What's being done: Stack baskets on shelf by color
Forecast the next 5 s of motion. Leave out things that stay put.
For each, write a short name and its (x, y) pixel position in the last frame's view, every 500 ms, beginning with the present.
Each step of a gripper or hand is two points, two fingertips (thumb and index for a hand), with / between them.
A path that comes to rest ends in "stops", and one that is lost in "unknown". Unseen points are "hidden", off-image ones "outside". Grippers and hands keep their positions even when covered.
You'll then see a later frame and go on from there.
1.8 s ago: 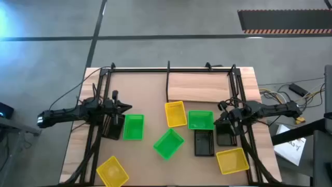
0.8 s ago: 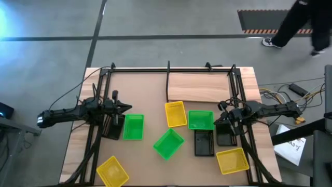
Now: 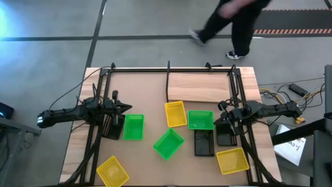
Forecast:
yellow plastic basket: (176, 114) (176, 114) (176, 114) (176, 114) (176, 114) (176, 114) (176, 114) (178, 113) (181, 106) (182, 90) (180, 86)
passer-by's hand: (218, 12)/(222, 17) (179, 14)/(183, 17) outside outside outside outside outside outside outside outside outside
robot's right gripper: (213, 124)/(213, 124) (213, 124)/(213, 124) (213, 124)/(213, 124) (211, 122)/(211, 122) (209, 112)/(209, 112) (186, 120)/(186, 117) (179, 128)/(178, 124) (179, 124)/(179, 124) (187, 117)/(187, 117) (184, 97)/(184, 97) (182, 96)/(182, 96)

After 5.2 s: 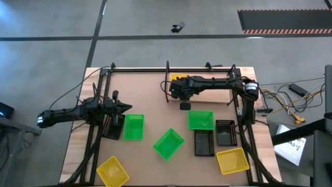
black plastic basket: (204, 143) (204, 143) (204, 143) (204, 143) (204, 143) (204, 143) (204, 143) (193, 141) (200, 94) (201, 84) (200, 83)
robot's right gripper: (182, 95)/(182, 95) (181, 94)/(181, 92) (181, 93)/(181, 89) (188, 99)/(188, 95) (199, 143)/(199, 138) (204, 163)/(204, 155) (203, 157)/(203, 155) (197, 153)/(197, 153) (201, 100)/(201, 100) (200, 93)/(200, 93) (200, 93)/(200, 91)

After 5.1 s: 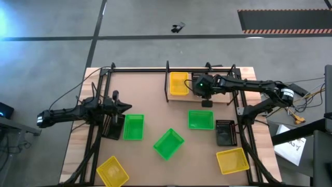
green plastic basket: (134, 127) (134, 127) (134, 127) (134, 127) (134, 126) (138, 127) (154, 141) (160, 146) (162, 146) (165, 146) (174, 134)
robot's left gripper: (132, 106)/(132, 106) (133, 105)/(133, 105) (146, 117)/(146, 117) (142, 138)/(142, 138) (135, 135)/(136, 141) (143, 135)/(143, 135) (146, 152)/(146, 152) (150, 155)/(150, 155) (151, 155)/(151, 155) (158, 150)/(156, 152) (154, 130)/(151, 137)
robot's right gripper: (200, 93)/(200, 90) (199, 94)/(200, 91) (193, 118)/(193, 117) (194, 139)/(194, 138) (196, 157)/(196, 156) (199, 149)/(199, 148) (195, 145)/(194, 140) (183, 145)/(180, 144) (176, 143)/(171, 144) (178, 146)/(178, 146) (183, 143)/(183, 143)

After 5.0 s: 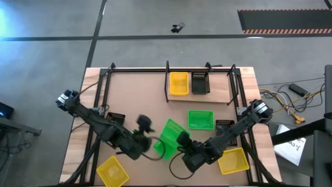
green plastic basket: (174, 134) (196, 106) (216, 86) (219, 80) (220, 79) (220, 82) (220, 84) (219, 84) (222, 84) stops
robot's left gripper: (154, 130)/(151, 137) (139, 119)/(141, 127) (144, 124)/(146, 131) (144, 124)/(146, 132) (145, 124)/(146, 132) (145, 124)/(147, 132) (145, 124)/(147, 132) (145, 124)/(147, 132) (145, 125)/(146, 133) (145, 125)/(146, 133) (148, 127)/(149, 135)
robot's right gripper: (183, 143)/(183, 143) (200, 122)/(200, 122) (214, 101)/(214, 101) (216, 93)/(216, 93) (217, 91)/(217, 91) (217, 94)/(217, 94) (217, 96)/(218, 94) (218, 94)/(218, 92) (218, 93)/(218, 93) (221, 96)/(221, 93) (215, 101)/(216, 99)

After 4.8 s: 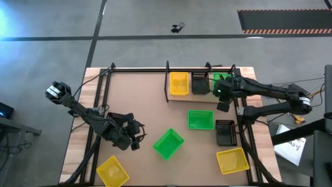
yellow plastic basket: (113, 173) (113, 173) (113, 173) (113, 173) (113, 173) (113, 172) (110, 171) (149, 151) (182, 92) (178, 77) (178, 79)
robot's left gripper: (145, 126)/(147, 133) (156, 136)/(155, 143) (154, 158)/(154, 162) (124, 183)/(125, 184) outside (122, 182)/outside (120, 185)/(120, 185) (150, 163)/(150, 163) (179, 100)/(179, 100) (177, 88)/(177, 88) (176, 88)/(176, 88)
robot's right gripper: (219, 97)/(220, 94) (204, 120)/(204, 119) (197, 153)/(197, 152) (192, 159)/(192, 158) (192, 155)/(192, 154) (192, 154)/(192, 154) (194, 158)/(194, 157) (202, 166)/(202, 165) (202, 164)/(202, 164) stops

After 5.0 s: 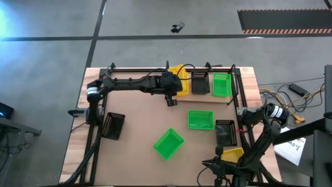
black plastic basket: (226, 133) (226, 133) (226, 133) (226, 133) (226, 133) (226, 133) (225, 130) (219, 114) (208, 89) (204, 79) (202, 81)
robot's left gripper: (176, 88)/(176, 88) (176, 90)/(176, 90) (178, 86)/(179, 89) (172, 103)/(172, 107) (163, 145)/(164, 149) stops
robot's right gripper: (203, 163)/(203, 162) (203, 163)/(203, 162) (203, 163)/(203, 162) (204, 155)/(204, 154) (217, 146)/(219, 141) (223, 149)/(222, 143) (223, 144)/(223, 143) (215, 132)/(215, 132) (201, 93)/(201, 93) (197, 88)/(197, 88) (198, 88)/(198, 88)

